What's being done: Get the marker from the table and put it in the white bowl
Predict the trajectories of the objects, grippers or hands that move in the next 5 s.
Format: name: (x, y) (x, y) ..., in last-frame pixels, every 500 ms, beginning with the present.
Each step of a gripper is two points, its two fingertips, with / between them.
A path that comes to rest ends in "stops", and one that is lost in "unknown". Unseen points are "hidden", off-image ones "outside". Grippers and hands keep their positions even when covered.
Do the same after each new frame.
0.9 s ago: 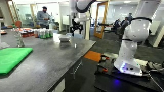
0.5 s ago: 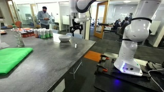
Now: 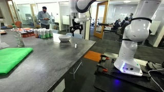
white marker: (76, 46) (76, 46) (76, 46) (76, 46) (76, 46) (76, 46) (75, 42) (72, 35) (68, 34) (66, 34) (65, 34)
gripper: (80, 34)/(73, 36) (80, 34)/(73, 36) (81, 36)/(74, 36) (80, 43)/(74, 43) (79, 46)/(74, 46) (77, 46)/(75, 46) (76, 43)/(75, 43) (73, 35)/(72, 35) (68, 33)/(67, 33) (66, 34)/(64, 34) (66, 34)/(64, 34)

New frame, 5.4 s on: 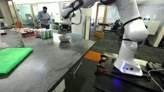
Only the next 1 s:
gripper: (68, 33)/(63, 33) (72, 30)/(65, 30) (76, 28)/(69, 29)

